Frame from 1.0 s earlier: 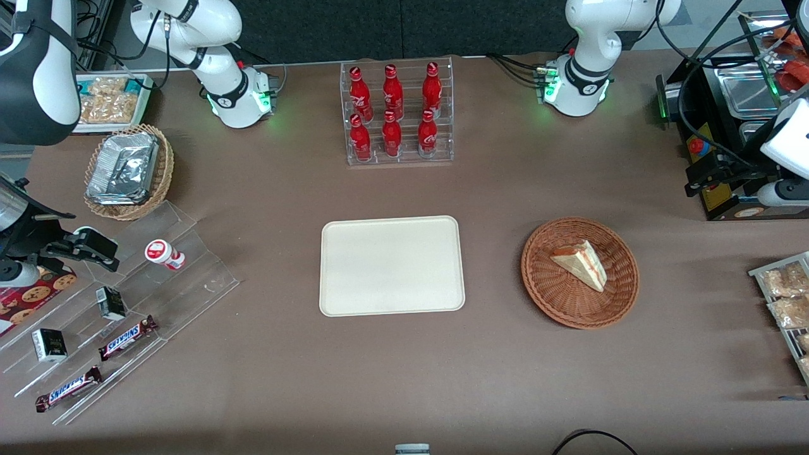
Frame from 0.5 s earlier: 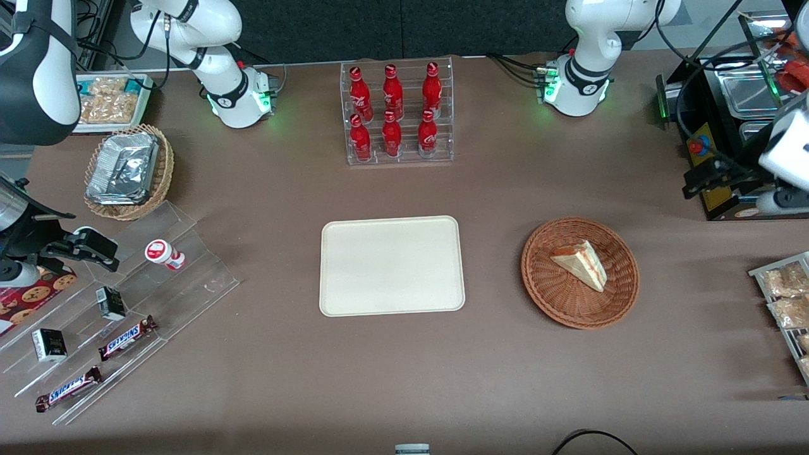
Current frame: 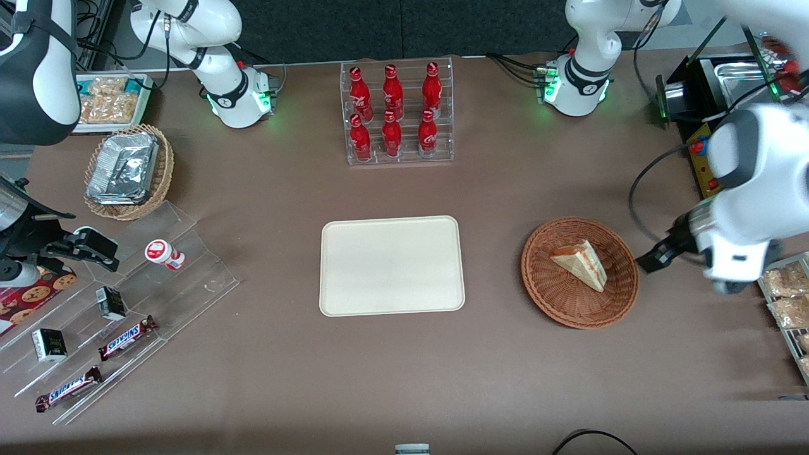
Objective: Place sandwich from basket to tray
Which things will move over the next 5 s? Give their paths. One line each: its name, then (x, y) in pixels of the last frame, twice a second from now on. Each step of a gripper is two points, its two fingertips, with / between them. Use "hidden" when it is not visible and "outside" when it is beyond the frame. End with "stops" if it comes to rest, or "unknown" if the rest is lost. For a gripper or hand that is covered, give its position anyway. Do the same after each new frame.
triangular sandwich: (582, 264) (582, 264) (582, 264) (581, 265) (569, 274) (502, 276) (441, 273) (413, 271) (403, 270) stops
gripper: (639, 263)/(669, 236) (594, 291)/(613, 261) (583, 282)/(600, 254) (580, 277)/(591, 260) (578, 279)/(583, 273) (503, 275)/(509, 273) (423, 265)/(429, 265) (405, 264)/(410, 264) (401, 269)/(412, 269) (404, 279)/(440, 275) (522, 270)/(563, 264)

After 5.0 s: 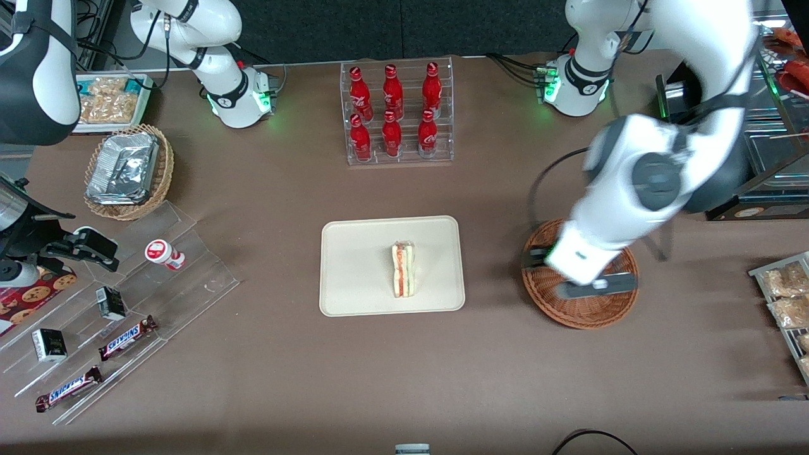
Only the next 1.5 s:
gripper: (531, 268)/(572, 262) (644, 211)/(692, 208) (681, 176)/(736, 173) (671, 185)/(724, 182)

